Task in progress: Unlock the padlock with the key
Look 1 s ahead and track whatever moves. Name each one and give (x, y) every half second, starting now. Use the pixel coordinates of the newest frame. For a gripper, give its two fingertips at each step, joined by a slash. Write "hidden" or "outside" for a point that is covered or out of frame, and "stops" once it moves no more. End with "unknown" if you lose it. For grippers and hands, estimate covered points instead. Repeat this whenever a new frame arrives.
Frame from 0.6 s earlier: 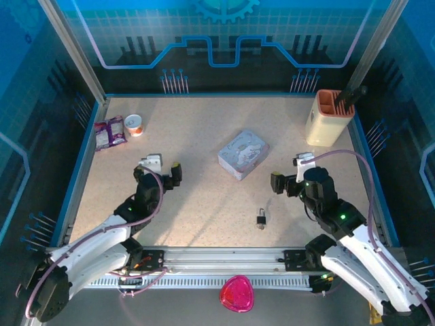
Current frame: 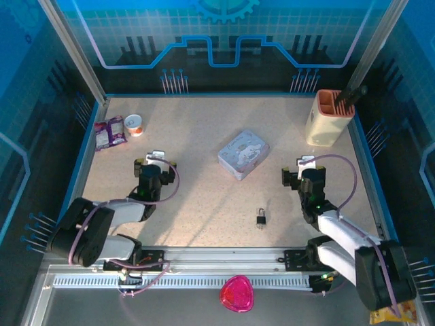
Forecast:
robot's left gripper: (144, 159)/(168, 162) (138, 152)/(161, 151) (137, 152)/(160, 150)
robot's right gripper: (289, 168)/(314, 167) (287, 158)/(311, 156) (285, 151)/(308, 149)

